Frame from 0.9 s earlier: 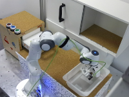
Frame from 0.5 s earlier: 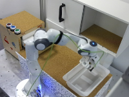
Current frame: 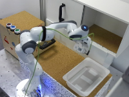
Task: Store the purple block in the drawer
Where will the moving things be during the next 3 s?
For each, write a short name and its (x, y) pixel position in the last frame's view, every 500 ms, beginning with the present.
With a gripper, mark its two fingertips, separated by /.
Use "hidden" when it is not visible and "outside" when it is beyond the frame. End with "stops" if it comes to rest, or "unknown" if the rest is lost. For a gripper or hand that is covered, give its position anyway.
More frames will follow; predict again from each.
purple block: hidden (60, 35) (53, 32) (44, 33) hidden hidden (38, 39)
gripper: (80, 45)/(77, 43) (66, 35)/(64, 35) (56, 31)/(53, 31) (46, 30)/(44, 31) (41, 33)/(39, 34) (39, 36)/(37, 37) (38, 31)/(34, 34)

